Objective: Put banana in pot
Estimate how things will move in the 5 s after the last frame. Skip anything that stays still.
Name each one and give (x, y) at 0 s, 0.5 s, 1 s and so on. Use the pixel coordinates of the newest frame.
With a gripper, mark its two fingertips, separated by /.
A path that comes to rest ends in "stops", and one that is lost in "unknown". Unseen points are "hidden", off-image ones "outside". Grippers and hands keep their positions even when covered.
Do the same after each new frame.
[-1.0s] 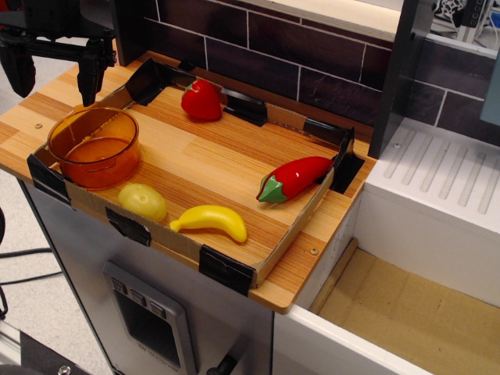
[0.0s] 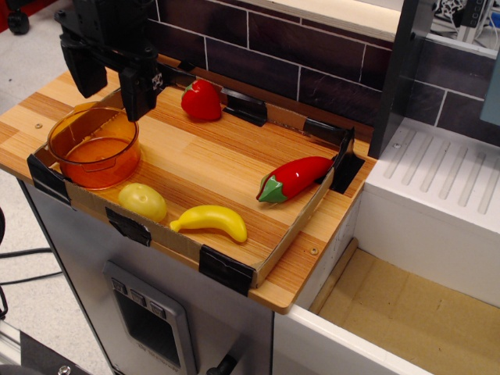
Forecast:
yellow toy banana: (212, 220) (212, 220) (212, 220) (213, 216) (214, 218) (217, 198) (198, 127) (134, 92) (107, 116) (100, 144) (98, 148)
black robot gripper: (88, 97)/(134, 120) (175, 124)/(202, 159) (192, 168)/(212, 210) (193, 188)/(211, 230) (201, 207)/(214, 237) (201, 189)/(215, 215) (180, 122)/(197, 145) (115, 90)/(134, 110) (88, 112)/(106, 131) (84, 123)/(105, 143) (82, 95)/(112, 119)

